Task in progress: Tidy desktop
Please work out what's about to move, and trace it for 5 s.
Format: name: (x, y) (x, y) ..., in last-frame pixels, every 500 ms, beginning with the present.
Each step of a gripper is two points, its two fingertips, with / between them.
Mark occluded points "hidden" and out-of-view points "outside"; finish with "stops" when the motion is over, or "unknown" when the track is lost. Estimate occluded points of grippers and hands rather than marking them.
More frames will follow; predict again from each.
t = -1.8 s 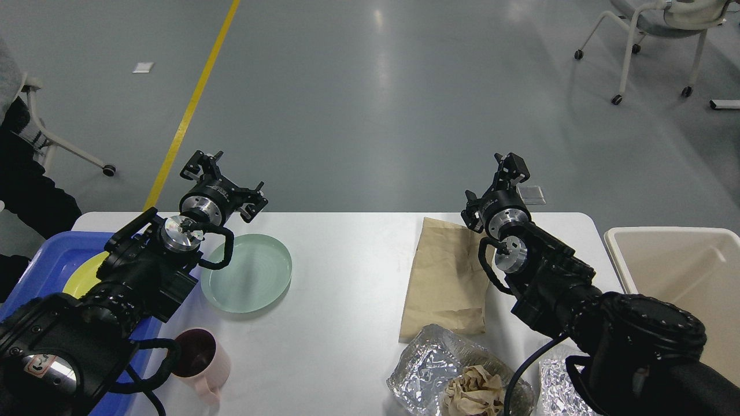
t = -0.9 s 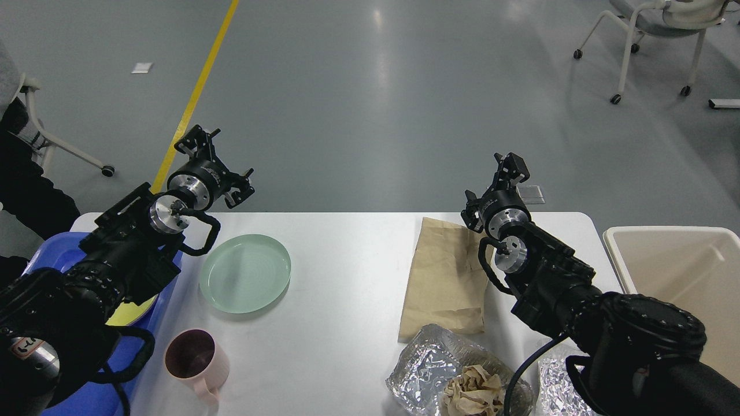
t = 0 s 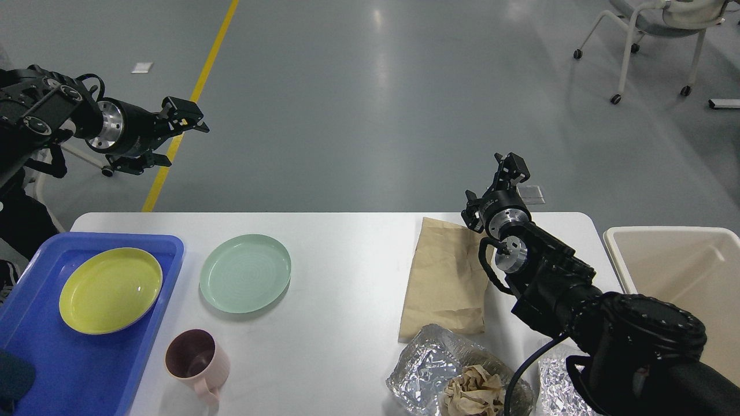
robot's left gripper: (202, 128)/(166, 158) (183, 131)/(142, 158) (192, 141)/(137, 161) (193, 141)/(136, 159) (208, 181)/(136, 174) (213, 228)/(136, 211) (217, 271)/(151, 260) (215, 302)/(155, 300) (175, 322)/(114, 325) (181, 351)/(125, 355) (193, 366)/(177, 368)

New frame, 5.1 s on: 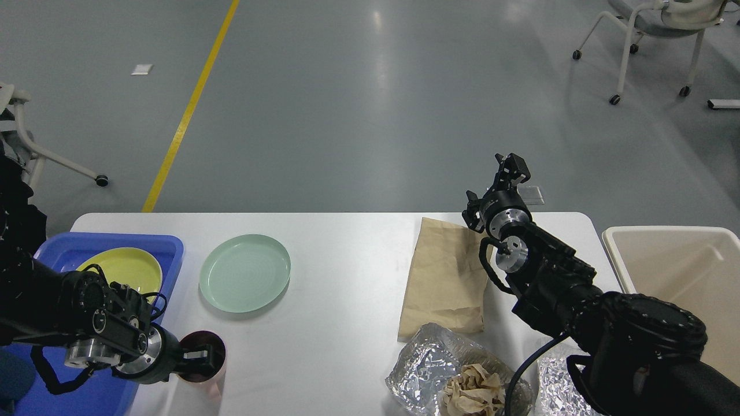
pink mug: (201, 364) (200, 353) (190, 330) (129, 261) (86, 246) (60, 318) (64, 350) (74, 369) (76, 377) stops
robot's left gripper: (190, 370)/(182, 371) (183, 368)/(183, 368) (176, 343)/(176, 343) (107, 288)/(107, 288) (62, 177)/(62, 177) (31, 322)/(31, 322) (21, 355)/(20, 355) (53, 376)/(43, 378) (58, 364)/(21, 374) (62, 330)/(14, 346) (84, 195)/(36, 206)

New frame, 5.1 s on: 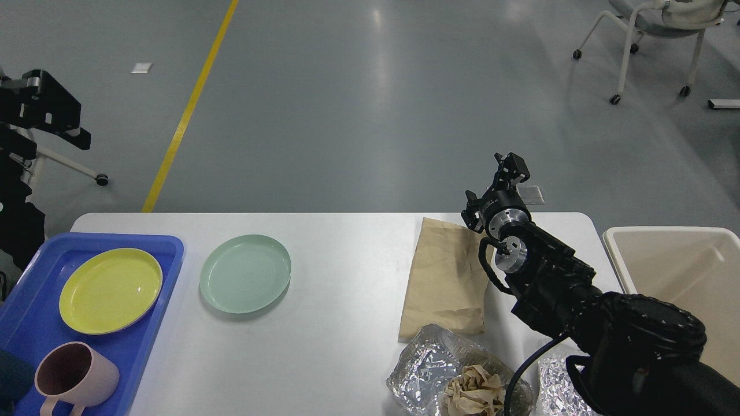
pale green plate: (246, 274) (246, 274) (246, 274) (246, 274) (246, 274) (246, 274) (247, 268) (246, 259) (231, 254) (128, 163) (96, 166)
robot's left gripper: (85, 164)/(35, 173) (107, 85)/(52, 88) (139, 176)/(97, 187) (173, 226)/(150, 250) (204, 269)/(189, 296) (228, 292)/(216, 313) (220, 299)/(219, 301) (219, 287)/(219, 287) (180, 276)/(180, 276) (57, 184)/(57, 184) (6, 144)/(6, 144)

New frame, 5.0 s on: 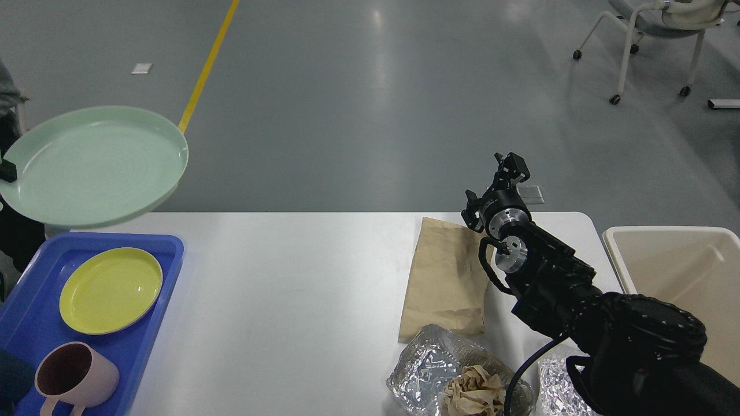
pale green plate: (94, 166) (90, 214) (81, 240) (95, 273) (108, 289) stops
robot's left gripper: (8, 156)/(8, 156) (33, 232)/(32, 233) (25, 271)/(24, 272) (48, 306)/(46, 308) (56, 302)/(36, 323) (45, 278)/(16, 312) (62, 177)/(38, 222) (87, 50)/(73, 101) outside/(66, 52) outside/(71, 40) outside/(103, 43)

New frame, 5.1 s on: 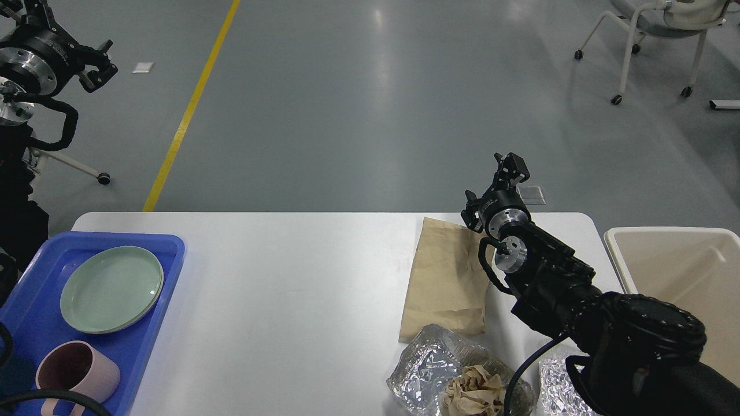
robot's left gripper: outside/(108, 44) (141, 32)/(178, 76) (170, 39)/(205, 81) (193, 81)/(235, 111) (175, 111)/(220, 136) (185, 144)/(227, 168) (179, 140)/(222, 163) stops

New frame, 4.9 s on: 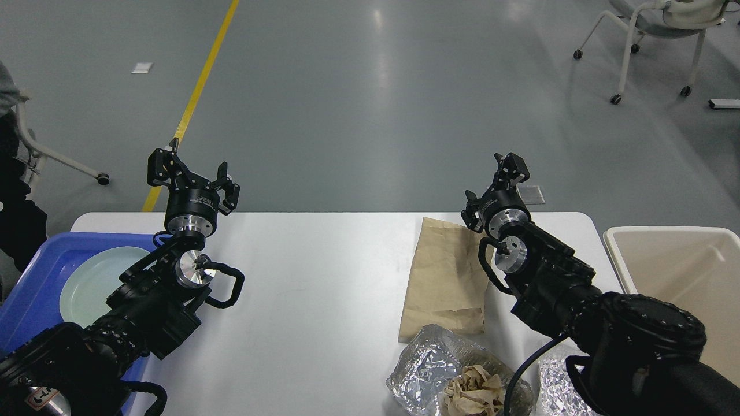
robot's right gripper: (499, 156)/(473, 190) (496, 156)/(470, 189) (499, 112)/(469, 148) (535, 73)/(500, 110) (564, 80)/(529, 116) (579, 94)/(544, 129) (580, 83)/(544, 119) (521, 24)/(508, 74) (430, 29)/(477, 52) (414, 145)/(472, 149) (448, 243)/(494, 245)

